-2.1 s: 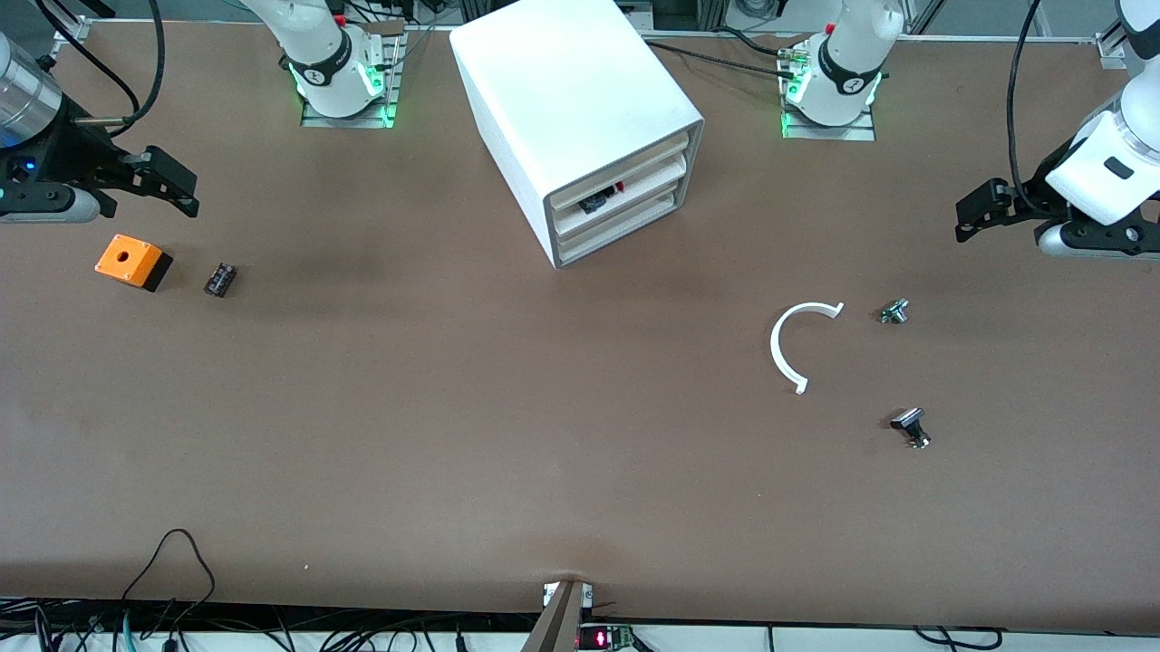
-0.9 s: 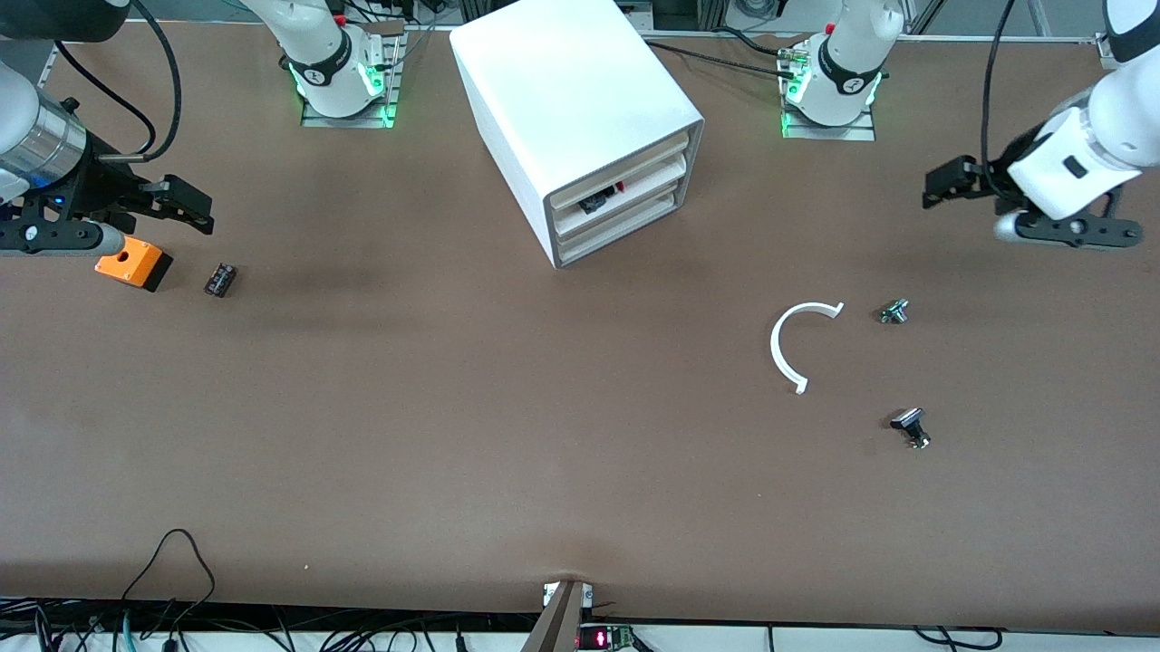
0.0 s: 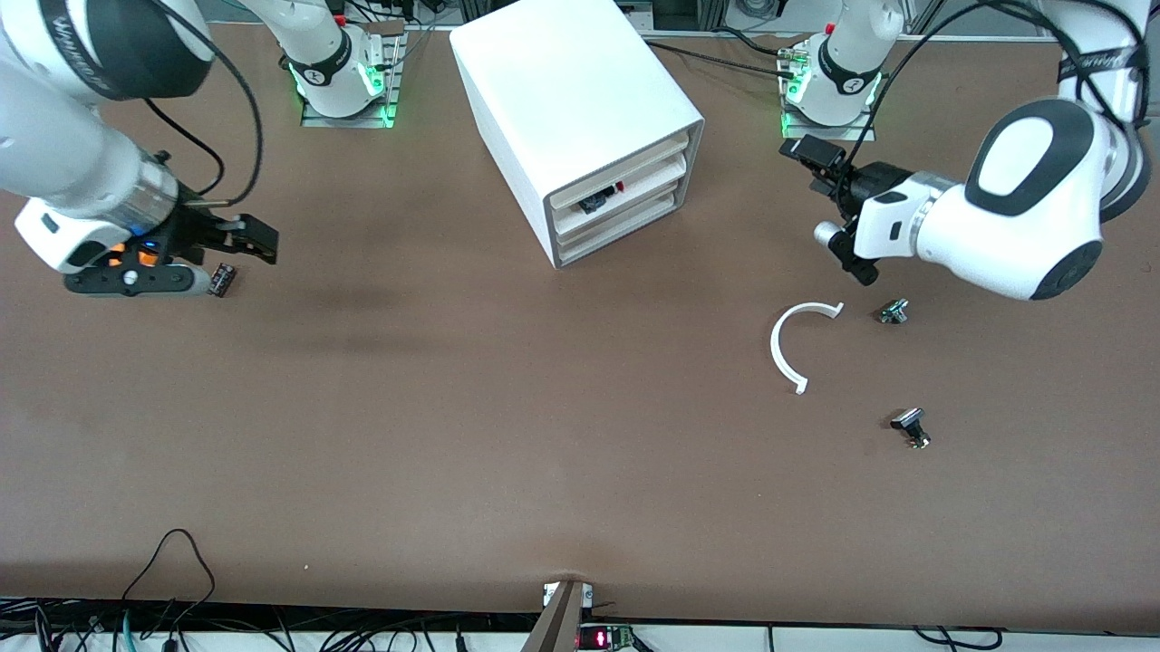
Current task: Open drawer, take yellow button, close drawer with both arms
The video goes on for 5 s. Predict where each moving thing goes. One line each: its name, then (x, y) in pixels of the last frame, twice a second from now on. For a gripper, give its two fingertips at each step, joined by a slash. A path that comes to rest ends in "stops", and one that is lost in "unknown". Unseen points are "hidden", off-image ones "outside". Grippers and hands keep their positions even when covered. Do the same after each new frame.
white top drawer: (582, 98) (582, 98) (582, 98) (582, 98) (582, 98) (586, 104) (607, 142) (629, 177) stops
yellow button with black body: hidden hidden hidden hidden hidden hidden (639, 184) (665, 224) stops
robot's left gripper: (784, 146)/(813, 179) (746, 181)/(754, 217) (678, 167)/(683, 193) (659, 152)/(666, 176) (642, 148)/(649, 168) (646, 155)/(647, 159) (675, 192)/(676, 195) (699, 228)/(701, 237) (708, 225)/(720, 253) (749, 238)/(779, 266) (801, 277)/(853, 298)
robot's right gripper: (200, 258)/(267, 257) (266, 264)/(331, 269) (309, 261)/(373, 271) (332, 257)/(397, 268) (353, 264)/(417, 275) (369, 267)/(432, 280) (415, 260)/(477, 278) (521, 248)/(574, 277) (598, 242)/(638, 280) (635, 222)/(667, 265) (649, 210)/(677, 254)

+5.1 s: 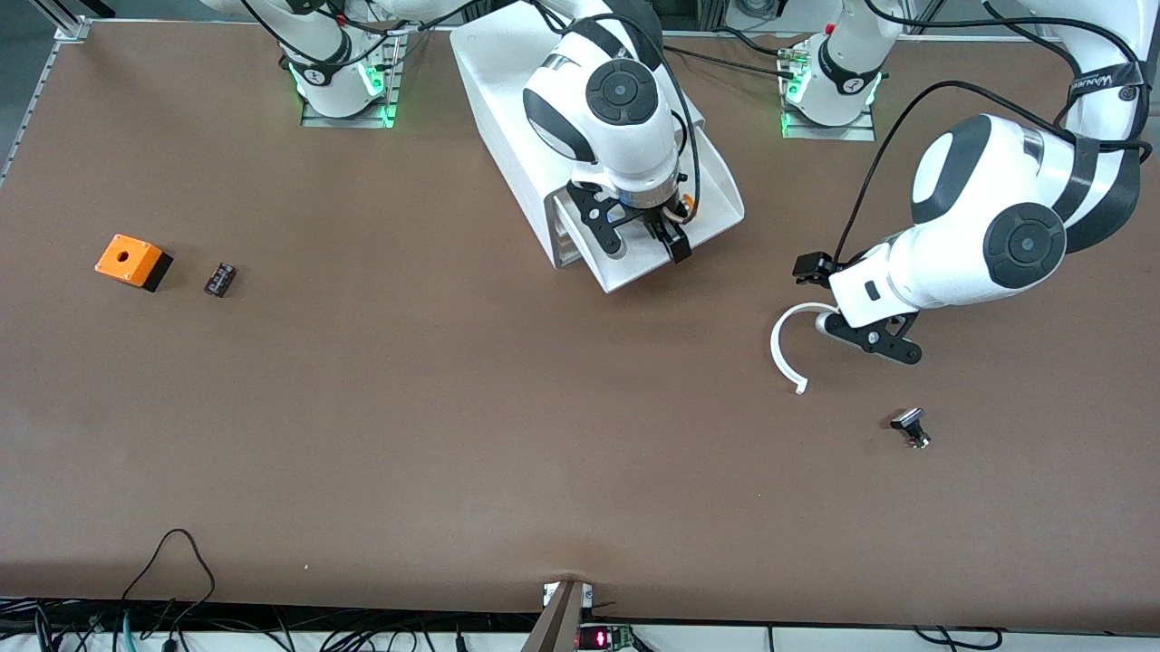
white top drawer: (629, 177) (629, 177) (629, 177) (629, 177) (629, 177) (629, 177) (626, 172) (607, 141) (589, 111) (583, 101) (582, 98)
yellow button with black body: (667, 219) (667, 219) (666, 216) (642, 244) (523, 294) (357, 345) (288, 369) (292, 349) (297, 340) stops
robot's left gripper: (801, 279)/(855, 300) (806, 279)/(863, 295) (809, 285)/(866, 297) (807, 301)/(862, 313) (776, 321)/(831, 313) (702, 303)/(752, 288) (658, 272)/(707, 256) (639, 236)/(688, 224) (624, 210)/(673, 201) (617, 199)/(667, 191) (616, 198)/(665, 189)
robot's right gripper: (647, 209)/(675, 253) (656, 193)/(685, 234) (667, 201)/(680, 219) (647, 232)/(663, 247) (533, 279)/(556, 290) (343, 335)/(370, 336) (273, 363)/(296, 362) (284, 340)/(304, 340) (271, 330)/(309, 330) (245, 321)/(300, 316) (210, 286)/(273, 284)

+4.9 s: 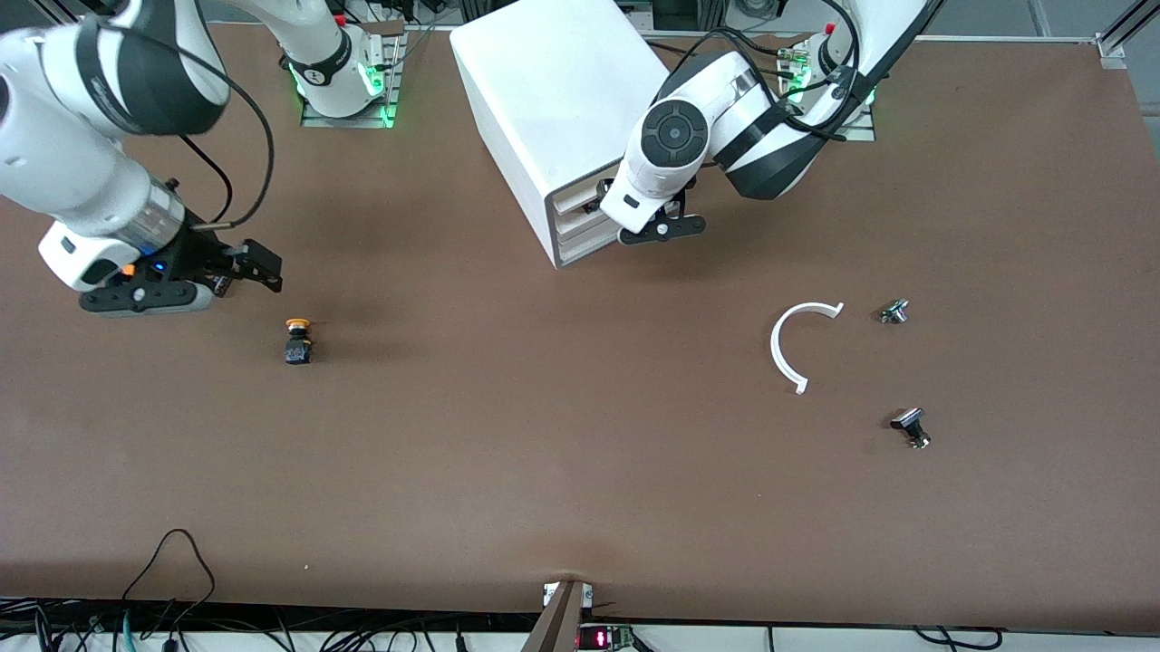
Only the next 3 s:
robot's left gripper: (616, 198)/(665, 189) (653, 237)/(706, 229) (756, 279)/(820, 277) (866, 283)/(939, 292) (957, 247)/(1031, 254) (963, 236)/(1034, 245) (953, 229)/(1023, 239)
robot's right gripper: (213, 290)/(275, 286) (168, 261)/(239, 260) (156, 256)/(229, 260) (143, 247)/(215, 255) (111, 233)/(184, 240) (121, 232)/(192, 235) (109, 235)/(182, 234)

